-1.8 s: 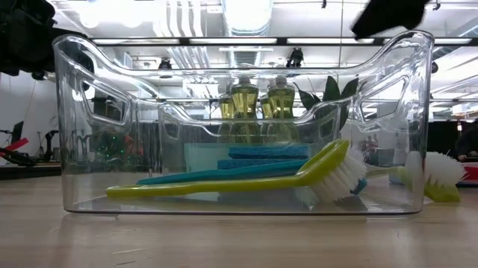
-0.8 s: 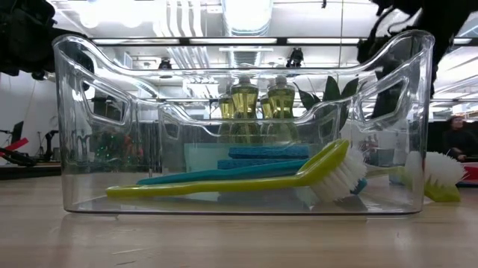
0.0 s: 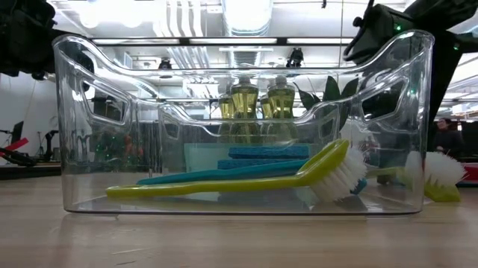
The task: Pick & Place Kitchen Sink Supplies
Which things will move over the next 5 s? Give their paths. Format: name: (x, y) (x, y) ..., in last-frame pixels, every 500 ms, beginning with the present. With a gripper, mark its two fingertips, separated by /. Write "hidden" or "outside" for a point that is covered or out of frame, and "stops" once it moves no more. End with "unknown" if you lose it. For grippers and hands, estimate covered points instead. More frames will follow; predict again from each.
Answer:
red and white dish brush: (439, 171) (432, 141) (382, 85) (333, 29) (307, 26) (287, 37) (276, 48) (277, 61) (282, 95) (286, 119) (287, 124)
clear plastic bin: (249, 150) (249, 150) (240, 150) (231, 150) stops
stack of blue sponges: (263, 164) (263, 164) (253, 164) (244, 164) stops
robot's right gripper: (381, 184)/(384, 182) (374, 155)/(375, 155) (347, 89)/(349, 91) (267, 4)/(268, 10) (210, 64)/(212, 68) (206, 93)/(209, 96) (193, 40)/(197, 46) (197, 74)/(203, 78) (210, 109)/(215, 112) (209, 119)/(214, 122) (205, 112)/(209, 114)

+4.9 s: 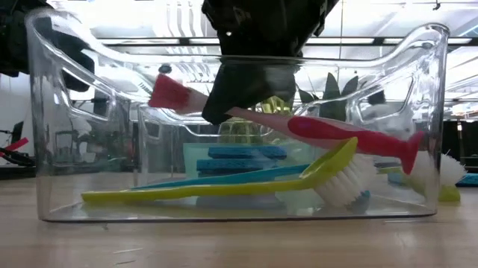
red and white dish brush: (287, 125) (286, 120) (287, 152) (282, 153) (282, 153) (282, 153) (274, 152) (265, 151) stops
green dish brush: (397, 176) (397, 176) (397, 176) (397, 176) (397, 176) (397, 176) (401, 176) (404, 175) (386, 133) (364, 81) (341, 28)
clear plastic bin: (238, 127) (244, 125) (246, 125) (245, 127) (245, 127) (245, 127) (232, 127) (220, 127) (217, 127) stops
green dish brush: (230, 180) (238, 180) (243, 181) (242, 180) (242, 180) (242, 180) (231, 180) (220, 180) (217, 180) stops
blue dish brush: (250, 179) (257, 179) (261, 181) (260, 181) (260, 181) (260, 181) (251, 181) (243, 181) stops
clear plastic bin: (229, 150) (229, 150) (229, 150) (229, 150) (229, 150) (229, 150) (229, 150) (229, 150) (226, 150) (222, 150) (217, 150)
stack of blue sponges: (242, 164) (242, 164) (242, 164) (242, 164) (242, 164) (242, 164) (242, 164) (242, 164) (238, 164) (233, 164) (229, 164)
robot's right gripper: (209, 116)/(212, 119) (203, 108)/(206, 111) (196, 105)/(211, 115) (223, 104)/(234, 112) (319, 80)/(325, 83) (372, 119)/(382, 119) (376, 160)/(388, 165) (377, 174)/(386, 177) (388, 180)/(391, 181) (404, 157)/(406, 158) (345, 51)/(346, 54)

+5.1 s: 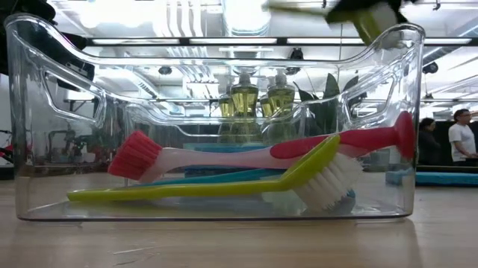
green dish brush: (336, 18) (273, 16) (255, 98) (258, 132) stops
robot's right gripper: (327, 19)/(328, 24) (269, 13)/(270, 20) (261, 98)/(263, 101) (262, 100)/(267, 105) outside/(291, 20) (403, 19)/(391, 30) (452, 114)/(437, 108) (435, 143)/(431, 134) (432, 164)/(429, 155) (433, 179)/(430, 171) (436, 191)/(436, 188)

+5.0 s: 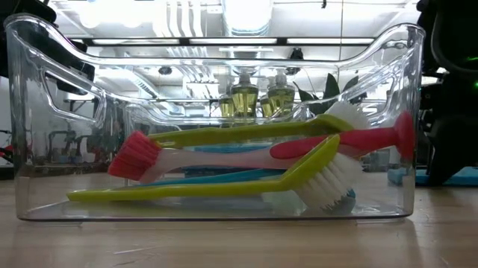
blue sponge: (438, 176) (417, 145) (360, 122) (294, 101) (240, 89) (233, 116) (226, 143) stops
robot's right gripper: (436, 191)/(436, 188) (419, 158)/(419, 158) (318, 62)/(318, 62) (247, 28)/(248, 28) (234, 91)/(234, 91) (231, 105)/(232, 106) (252, 84)/(257, 92) (298, 57)/(297, 57) (348, 25)/(347, 26) (367, 7)/(366, 8) (390, 56)/(389, 57)

